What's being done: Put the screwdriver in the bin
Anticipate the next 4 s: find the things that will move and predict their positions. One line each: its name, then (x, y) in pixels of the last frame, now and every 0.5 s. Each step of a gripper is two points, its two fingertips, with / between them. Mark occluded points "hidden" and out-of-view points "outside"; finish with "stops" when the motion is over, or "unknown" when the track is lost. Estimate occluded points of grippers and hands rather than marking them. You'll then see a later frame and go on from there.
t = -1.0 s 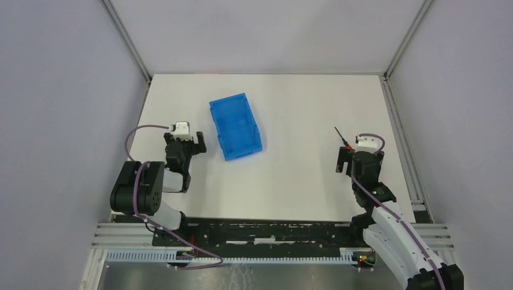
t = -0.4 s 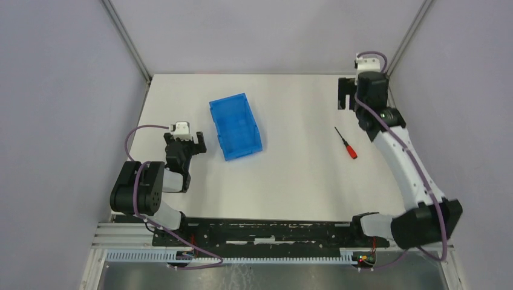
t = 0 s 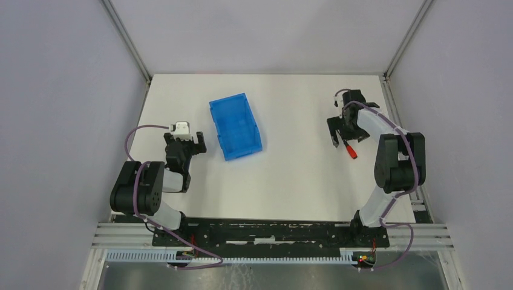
red-handled screwdriver: (346, 143) (346, 143) (356, 102) (277, 97) (241, 115) (235, 128) (234, 131) stops
robot's right gripper: (337, 144)/(359, 140) (348, 148)/(349, 147) (357, 107)/(358, 107) (291, 99)/(292, 99) (236, 115)/(237, 115) (238, 135)/(239, 135) (234, 132)/(242, 129) (241, 96)/(264, 86) (316, 143)/(339, 140)

